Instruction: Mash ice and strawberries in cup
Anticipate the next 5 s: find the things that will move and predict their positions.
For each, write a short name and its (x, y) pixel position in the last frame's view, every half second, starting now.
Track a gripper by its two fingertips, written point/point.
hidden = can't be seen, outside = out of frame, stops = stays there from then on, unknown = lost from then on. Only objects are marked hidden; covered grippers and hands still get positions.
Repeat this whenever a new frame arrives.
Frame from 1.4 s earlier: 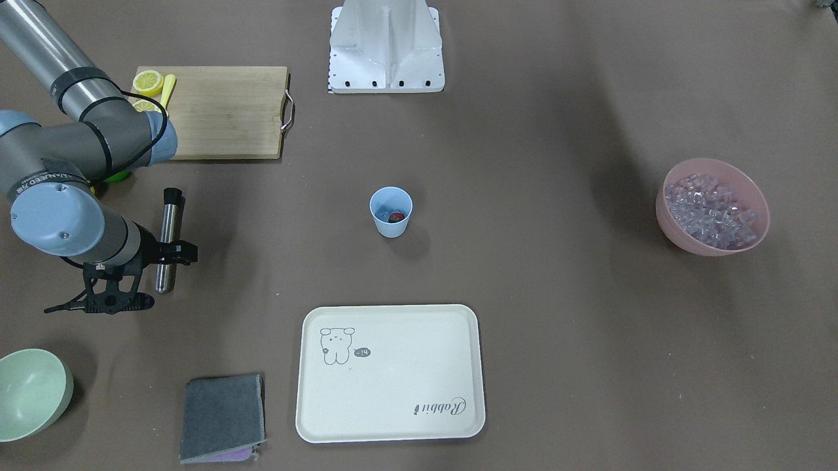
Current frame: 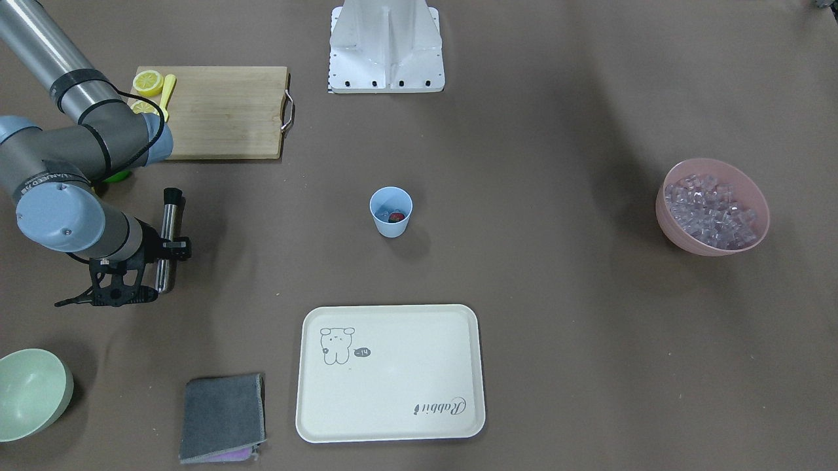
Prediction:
steel muddler with black tip: (168, 241) (191, 231) (214, 222) (238, 212) (291, 199) (344, 185) (362, 178) (380, 171) (392, 163) (399, 156) (406, 149)
robot's right gripper: (185, 256)/(155, 258) (184, 256)/(170, 258) (206, 257)/(191, 260) (247, 224)/(232, 231) (301, 197)/(289, 209) (359, 183)/(350, 196) (400, 152)/(391, 166) (403, 150)/(394, 164) (398, 175)/(389, 188) (402, 179)/(393, 192) (420, 144)/(411, 158)

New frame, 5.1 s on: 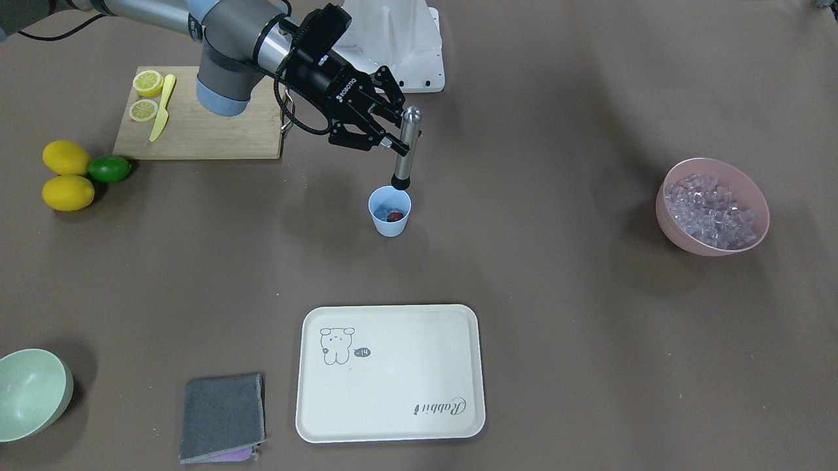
steel muddler with black tip: (407, 148) (403, 159) (399, 170) (369, 179) (317, 186) (262, 185) (211, 196) (161, 211) (148, 221) (142, 230) (136, 239)
robot's right gripper: (420, 143)/(410, 156) (401, 181)/(393, 194) (404, 178)/(396, 191) (404, 166)/(393, 179) (334, 189)/(319, 197) (254, 203)/(239, 206) (198, 228)/(183, 230) (162, 230)/(147, 232) (144, 247)/(130, 248) (140, 253)/(126, 254) (147, 254)/(123, 255)

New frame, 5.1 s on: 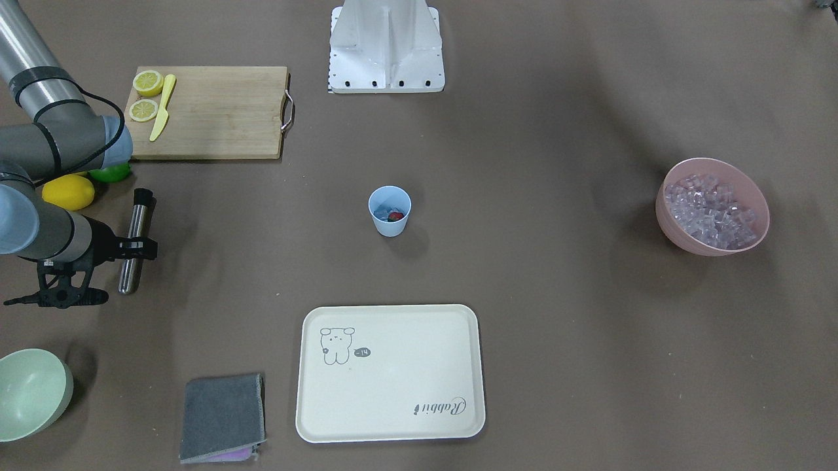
robot's right gripper: (151, 255)/(121, 255) (157, 260)/(107, 262) (117, 270)/(62, 273) (57, 245)/outside outside outside outside outside stops

